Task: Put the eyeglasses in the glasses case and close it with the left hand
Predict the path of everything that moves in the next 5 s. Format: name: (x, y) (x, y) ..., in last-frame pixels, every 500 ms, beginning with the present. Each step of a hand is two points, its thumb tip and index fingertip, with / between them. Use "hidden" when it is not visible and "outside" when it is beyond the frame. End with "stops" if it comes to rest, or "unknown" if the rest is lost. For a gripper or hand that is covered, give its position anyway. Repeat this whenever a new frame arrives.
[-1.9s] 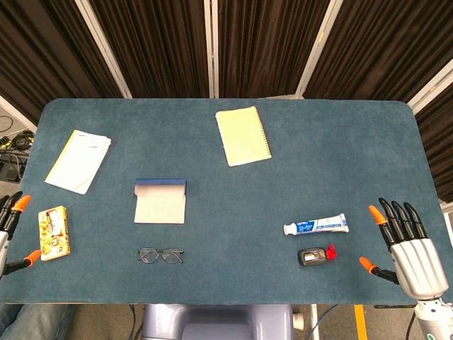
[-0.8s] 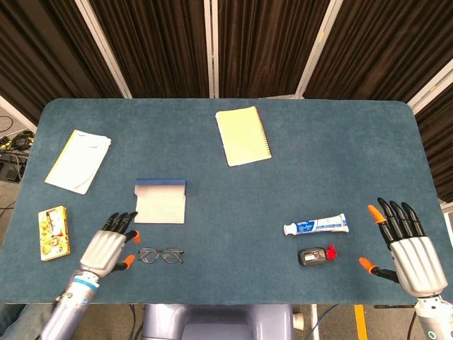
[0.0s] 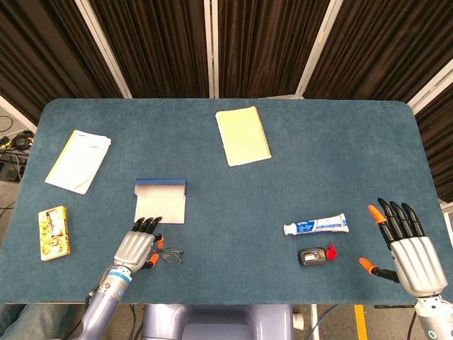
thin-framed eyeglasses: (161, 256) (161, 256) (161, 256) (159, 256) (157, 233) (156, 206) (159, 195) stops
left robot hand: (157, 255)/(161, 247) (159, 255)/(161, 249) (160, 254)/(161, 251) (159, 252)/(160, 250) (156, 231)/(157, 229) (155, 204)/(156, 202) (158, 194)/(159, 192) (157, 192)/(161, 174) (159, 203)/(165, 164) (158, 200)/(165, 158) (163, 194)/(169, 153)
right robot hand: (360, 259)/(369, 206) (359, 260)/(367, 207) (360, 260)/(368, 207) (359, 260)/(367, 207) (360, 259)/(368, 206) (362, 254)/(372, 202) (364, 251)/(375, 199) (365, 250)/(376, 198) (365, 250)/(376, 198) (368, 248)/(380, 196) (371, 246)/(385, 194)

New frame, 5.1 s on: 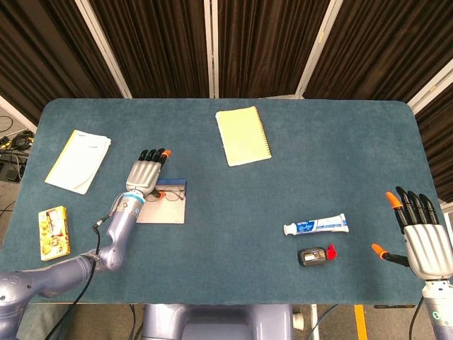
left robot hand: (164, 193)/(170, 152) (163, 189)/(171, 147) (156, 196)/(163, 154) (152, 196)/(159, 155) (151, 199)/(159, 160) (147, 216)/(159, 185) (154, 225)/(166, 200) (158, 227)/(168, 204) (159, 224)/(167, 203) (159, 223)/(168, 202) (159, 220)/(168, 200)

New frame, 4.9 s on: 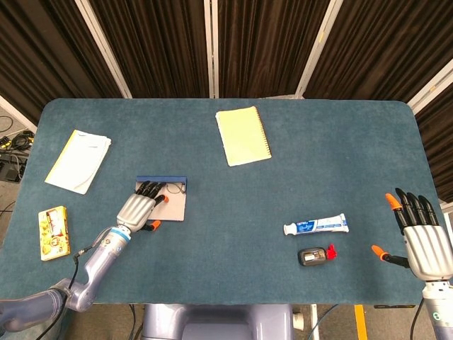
thin-framed eyeglasses: (163, 187) (163, 185) (165, 182) (166, 187) (165, 202) (162, 214) hidden hidden hidden hidden hidden
blue folding glasses case: (161, 198) (161, 195) (162, 187) (164, 190) (163, 202) (161, 212) stops
left robot hand: (159, 221)/(168, 200) (159, 218)/(167, 198) (157, 203)/(165, 190) (158, 204)/(162, 199) (154, 212)/(157, 210) (152, 216)/(156, 212) (156, 212)/(162, 205) (154, 214)/(166, 179) (155, 222)/(171, 183) (156, 222)/(168, 199) (157, 222)/(166, 203)

